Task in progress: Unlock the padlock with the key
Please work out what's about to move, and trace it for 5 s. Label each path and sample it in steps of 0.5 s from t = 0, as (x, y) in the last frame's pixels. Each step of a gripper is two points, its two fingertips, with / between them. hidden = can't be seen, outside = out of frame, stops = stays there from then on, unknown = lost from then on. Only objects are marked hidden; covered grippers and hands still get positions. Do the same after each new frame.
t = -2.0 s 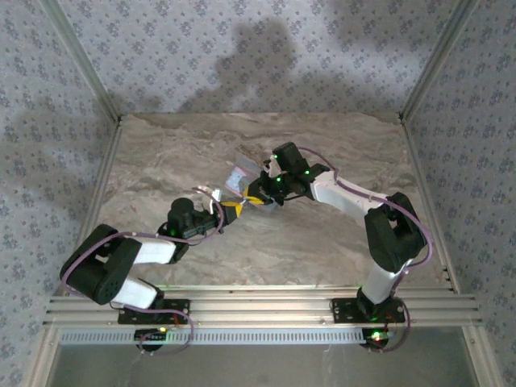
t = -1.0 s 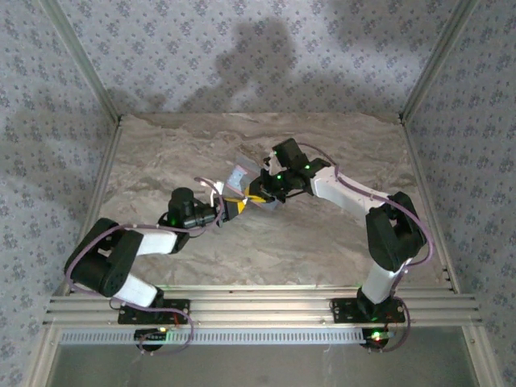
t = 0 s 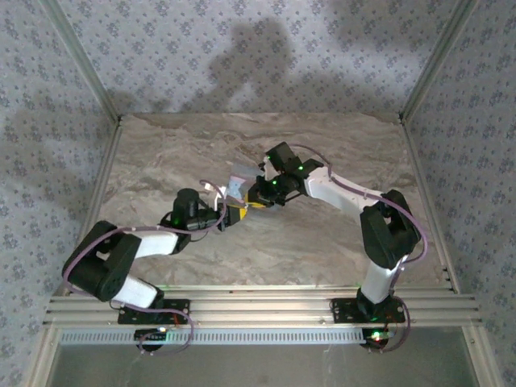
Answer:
light blue cartoon tin box: (256, 185) (256, 186) (256, 187) (259, 188) (263, 188) stops
small blue padlock: (246, 204) (247, 204) (248, 206) (252, 210) (257, 213) (263, 215) (263, 216) (262, 216) (263, 217) (266, 215) (268, 215)
small metal key: (247, 206) (248, 207) (250, 208) (254, 213) (257, 217) (260, 221) (260, 221) (260, 221) (261, 222) hidden hidden
robot's left gripper: (245, 210)/(245, 210) (244, 205)/(244, 205) (248, 209)/(248, 209) (252, 210)/(252, 210) (255, 216)/(255, 216) (258, 221)/(258, 221) (259, 220)/(259, 220) (260, 220)/(260, 220) (261, 222)/(261, 222) (263, 221)/(264, 221) (268, 223)/(269, 223)
robot's right gripper: (248, 203)/(250, 204) (246, 200)/(248, 201) (249, 205)/(251, 206) (254, 208)/(255, 208) (255, 217)/(267, 222) (259, 208)/(271, 215) (262, 212)/(274, 220) (261, 210)/(271, 217) (265, 213)/(265, 213) (269, 214)/(270, 214) (266, 213)/(280, 221)

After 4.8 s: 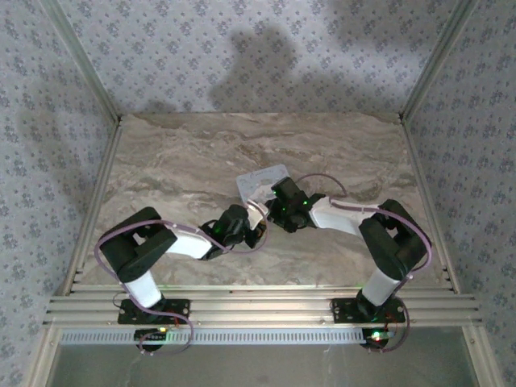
robot's right gripper: (265, 215)/(278, 223) (267, 213)/(280, 220) (273, 217)/(276, 219) (271, 217)/(280, 223) (270, 217)/(282, 224) (271, 215)/(284, 223) (270, 216)/(281, 223) (269, 213)/(280, 222) (274, 217)/(275, 218) (274, 216)/(276, 217) (275, 211)/(276, 212)

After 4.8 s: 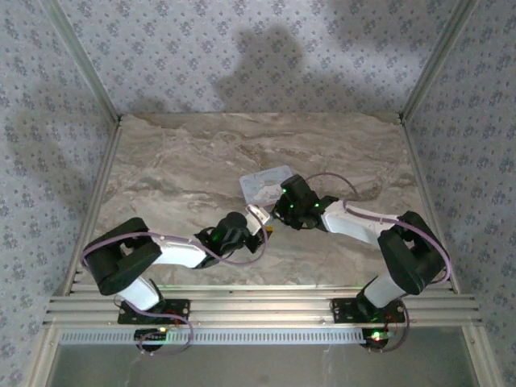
small blue padlock: (273, 215) (275, 211) (276, 206) (282, 204) hidden (232, 228) (224, 230) stops
small metal key: (271, 221) hidden hidden hidden hidden (233, 235) (226, 239) stops
robot's left gripper: (266, 223)/(271, 228) (253, 220)/(258, 225) (242, 217)/(253, 226) (225, 210)/(248, 226) (206, 201)/(233, 211) (164, 197)/(194, 193) (160, 208)/(190, 204) (150, 184)/(180, 179) (142, 197)/(171, 195) (148, 188)/(176, 186) (145, 189)/(172, 186)
robot's right gripper: (275, 212)/(276, 213) (276, 209)/(277, 210) (276, 202)/(277, 203) (287, 199)/(288, 200) (287, 200)/(288, 201) (232, 224)/(233, 224) (221, 225)/(231, 226) (250, 181)/(279, 177) (353, 200)/(382, 207) (358, 191)/(385, 199) (351, 183)/(379, 188)

